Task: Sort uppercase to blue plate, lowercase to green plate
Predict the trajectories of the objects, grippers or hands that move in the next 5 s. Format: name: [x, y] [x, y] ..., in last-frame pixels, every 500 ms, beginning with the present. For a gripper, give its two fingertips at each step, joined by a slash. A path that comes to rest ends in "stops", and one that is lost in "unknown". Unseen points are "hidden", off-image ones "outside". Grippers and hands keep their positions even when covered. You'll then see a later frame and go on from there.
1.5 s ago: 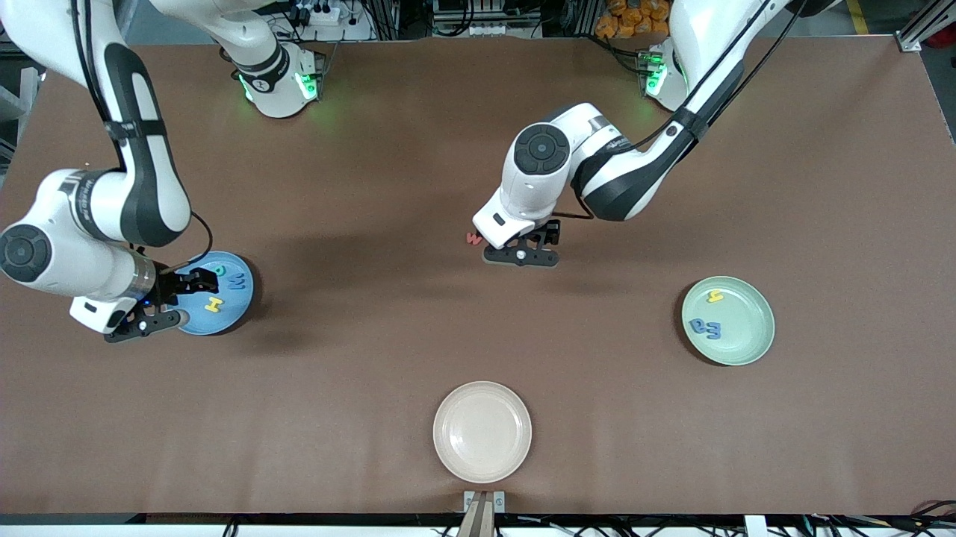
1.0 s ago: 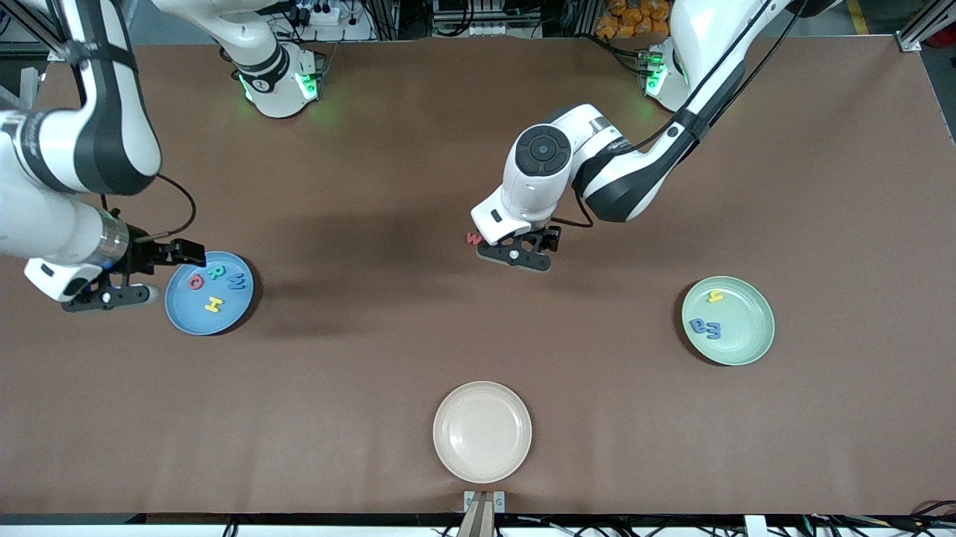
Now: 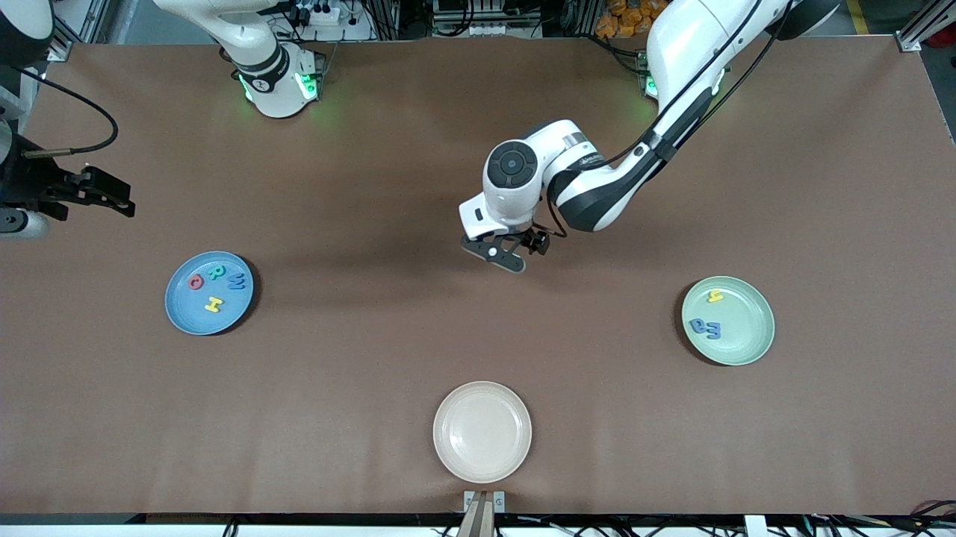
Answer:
robot's left gripper: [492, 232]/[529, 249] [474, 221]/[509, 240] [464, 224]/[498, 240] [465, 228]/[499, 240] [458, 230]/[492, 240] [457, 230]/[491, 239] [459, 235]/[490, 242] [464, 238]/[490, 244] [469, 241]/[485, 244] [472, 250]/[487, 253] [498, 271]/[515, 272]
robot's right gripper: [70, 215]/[132, 212] [63, 207]/[125, 205] [54, 204]/[117, 203] [49, 200]/[112, 200] [55, 206]/[116, 205] [56, 208]/[117, 208] [44, 206]/[106, 207] [47, 202]/[108, 203] stops

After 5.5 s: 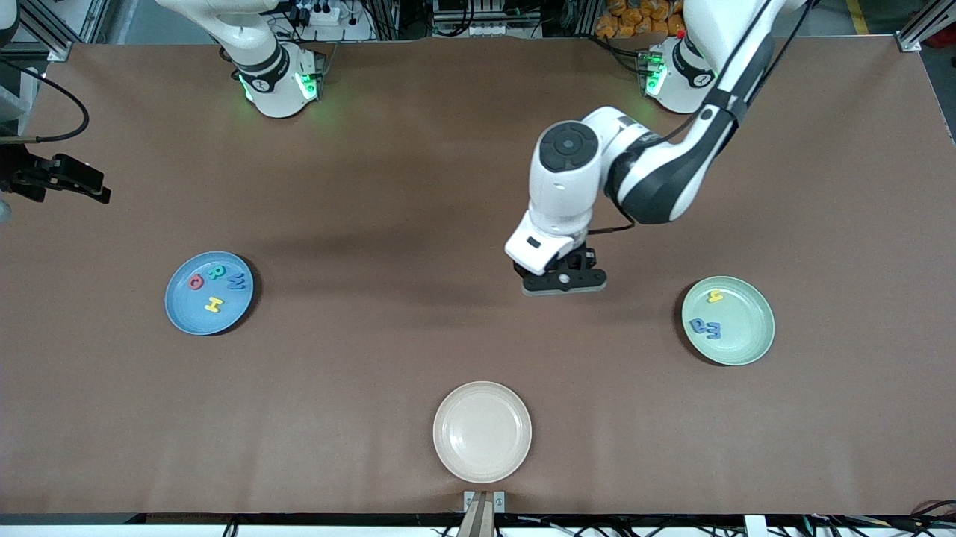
robot's left gripper: [541, 286]/[560, 285] [598, 310]/[617, 307] [711, 327]/[731, 325] [780, 325]/[801, 327] [795, 321]/[816, 324] [790, 324]/[809, 326] [769, 320]/[787, 320] [745, 318]/[762, 317] [736, 318]/[768, 318] [766, 317]/[816, 317] [809, 288]/[872, 289]

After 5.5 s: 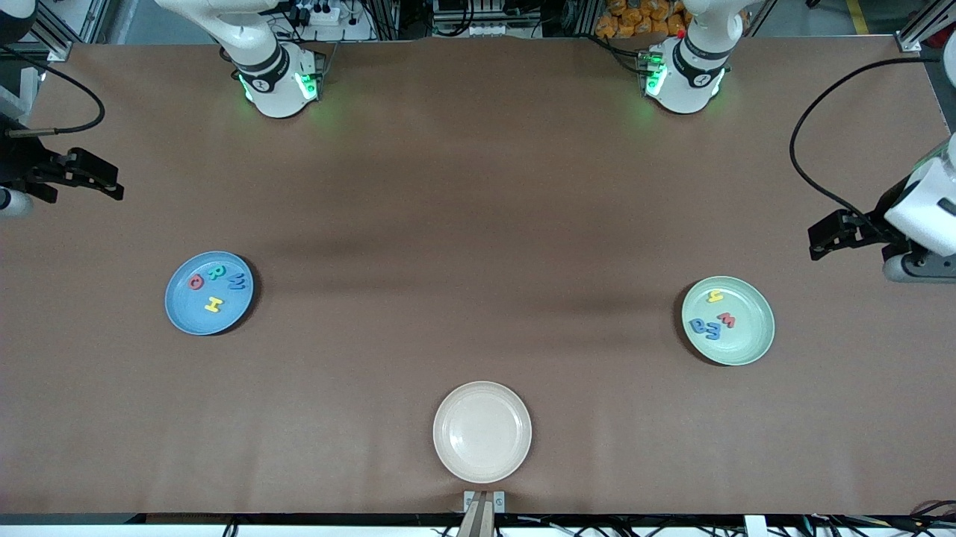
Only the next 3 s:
robot's left gripper: [814, 256]/[881, 257] [817, 248]/[882, 249] [834, 231]/[903, 230] [847, 211]/[918, 207] [842, 212]/[912, 207] stops

